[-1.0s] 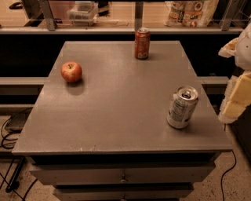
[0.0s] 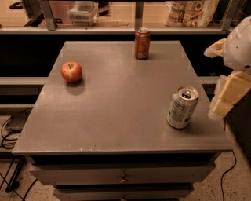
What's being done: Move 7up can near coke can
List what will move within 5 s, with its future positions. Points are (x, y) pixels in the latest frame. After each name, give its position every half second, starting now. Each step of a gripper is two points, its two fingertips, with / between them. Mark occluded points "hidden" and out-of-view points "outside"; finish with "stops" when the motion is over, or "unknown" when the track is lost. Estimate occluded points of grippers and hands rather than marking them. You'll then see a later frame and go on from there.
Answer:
silver 7up can: (182, 107) (182, 107) (182, 107) (183, 105) (184, 97) (182, 70) (177, 46) (175, 39) (175, 37) (168, 41) (164, 45)
robot gripper: (213, 116)/(205, 53) (201, 116)/(194, 68) (189, 115)/(183, 83) (181, 112)/(176, 91) (181, 102)/(176, 84) (179, 75)/(175, 56) (173, 50)/(171, 33) (169, 41)/(169, 26) (168, 38)/(168, 24) (161, 43)/(162, 29) (157, 45)/(158, 33)

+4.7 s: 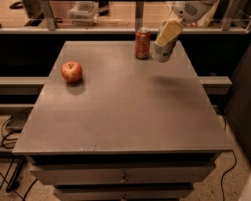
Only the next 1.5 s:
silver 7up can: (166, 42) (163, 46) (160, 49) (158, 51)
robot gripper: (159, 44)/(160, 31) (156, 46)/(158, 34) (153, 48)/(155, 38) (152, 50)/(154, 40)

